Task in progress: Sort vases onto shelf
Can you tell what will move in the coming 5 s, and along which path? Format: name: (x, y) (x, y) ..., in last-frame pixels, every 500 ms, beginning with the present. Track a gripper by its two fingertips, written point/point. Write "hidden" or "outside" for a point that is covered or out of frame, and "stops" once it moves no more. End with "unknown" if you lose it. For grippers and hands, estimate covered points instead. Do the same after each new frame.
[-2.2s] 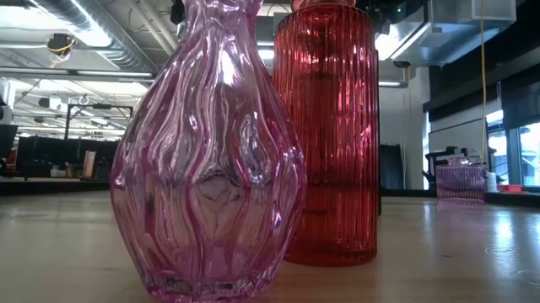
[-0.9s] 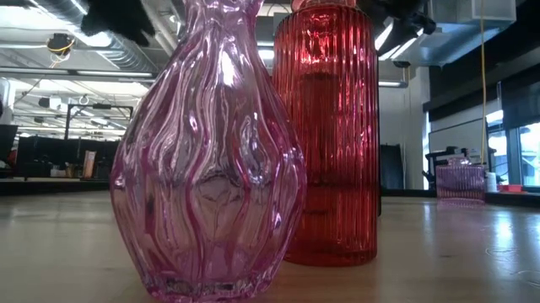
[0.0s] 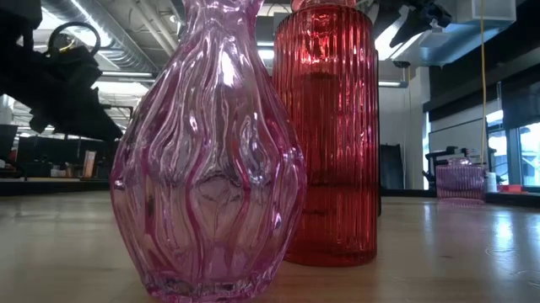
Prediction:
robot's left gripper: (116, 137)/(123, 134) (125, 146)/(135, 141) (142, 145)/(151, 142) (152, 145)/(160, 142) (163, 146)/(168, 144) (178, 122)/(183, 119) (195, 66)/(200, 64) (226, 49)/(230, 45) (259, 68)/(263, 64) (265, 81)/(271, 79) (272, 93)/(277, 91)
robot's right gripper: (372, 41)/(390, 47) (373, 42)/(392, 49) (377, 46)/(397, 52) (378, 47)/(398, 52) (379, 48)/(399, 53) stops

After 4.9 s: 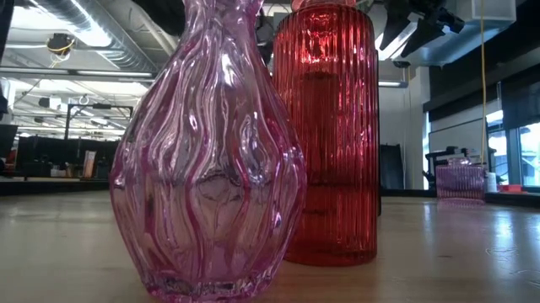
robot's left gripper: (271, 92)/(277, 89) (271, 91)/(276, 89) (276, 95)/(282, 93) (274, 95)/(281, 93) (274, 95)/(281, 93) (275, 95)/(282, 92) (276, 92)/(284, 89) (271, 97)/(280, 94) (267, 86)/(276, 83) (228, 90)/(236, 89) (175, 58)/(181, 50)

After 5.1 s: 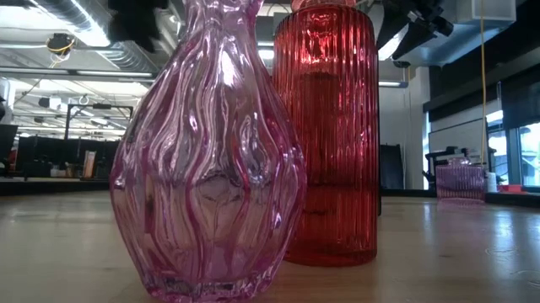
purple ribbed square vase: (461, 181) (461, 181) (461, 181) (461, 181) (461, 181) (461, 181) (456, 181) (434, 180) (412, 179) (393, 178) (387, 178)
robot's left gripper: (152, 52)/(157, 42) (65, 24)/(64, 5) (75, 37)/(74, 24) (81, 52)/(79, 39) (94, 46)/(92, 32) (97, 44)/(96, 29) (109, 40)/(109, 24) (112, 40)/(112, 25) (119, 37)/(119, 22) (128, 30)/(129, 13) (136, 26)/(137, 9)
robot's right gripper: (377, 51)/(393, 59) (367, 73)/(382, 83) (444, 91)/(466, 96) (456, 103)/(471, 109) (460, 128)/(477, 133) (457, 155)/(481, 158) (454, 175)/(479, 178) (402, 173)/(422, 179) (395, 187)/(415, 187) (415, 195)/(437, 191) (428, 180)/(440, 176)

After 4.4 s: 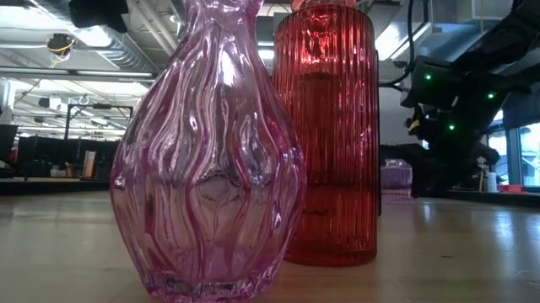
purple ribbed square vase: (394, 178) (388, 178) (383, 178) (378, 179) (377, 180) (377, 180) (377, 180) (377, 179) hidden hidden hidden
robot's left gripper: (125, 32)/(126, 16) (135, 26)/(136, 8) (137, 25)/(139, 8) (139, 24)/(140, 6) (145, 19)/(147, 1) (152, 13)/outside (152, 13)/outside (167, 17)/outside (177, 25)/(182, 6) (177, 24)/(181, 6) (180, 28)/(184, 10)
robot's right gripper: (415, 195)/(439, 192) (429, 182)/(444, 176) (401, 174)/(405, 173) (397, 181)/(402, 181) (386, 179)/(408, 180) (378, 186)/(399, 190) (370, 176)/(385, 179) (364, 177)/(377, 182) (353, 171)/(360, 174) (352, 153)/(359, 158) (358, 110)/(365, 114)

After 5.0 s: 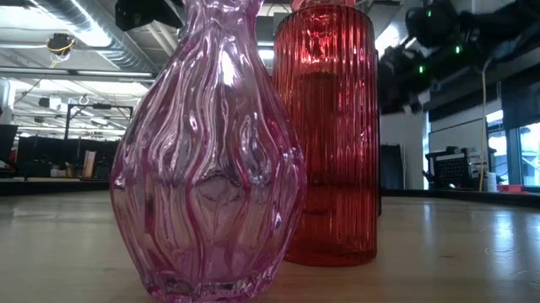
robot's left gripper: (180, 28)/(184, 10) (184, 33)/(188, 17) (186, 32)/(190, 16) (162, 37)/(169, 27) (152, 23)/(157, 13) stops
robot's right gripper: (358, 110)/(365, 114) (343, 69)/(351, 76) (317, 59)/(330, 64) (315, 71)/(330, 77) (309, 91)/(324, 94) (309, 99)/(323, 102) (306, 102)/(321, 105) (307, 105)/(322, 108) (303, 106)/(323, 109) (305, 107)/(325, 110) (306, 97)/(325, 100)

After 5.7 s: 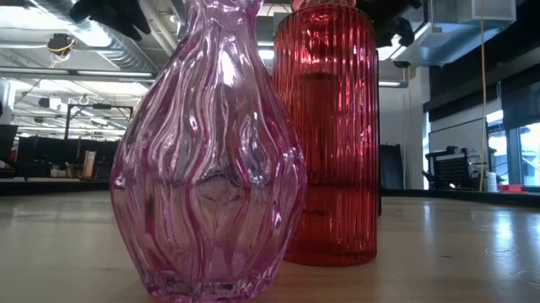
robot's left gripper: (142, 40)/(150, 34) (143, 50)/(152, 43) (155, 38)/(164, 28) (140, 29)/(147, 12) (27, 6)/outside outside outside outside outside outside outside
robot's right gripper: (331, 46)/(349, 55) (347, 46)/(364, 53) (364, 47)/(379, 55) (365, 48)/(378, 57) (364, 49)/(378, 57) (365, 49)/(379, 56) (365, 49)/(380, 57) (366, 50)/(380, 58) stops

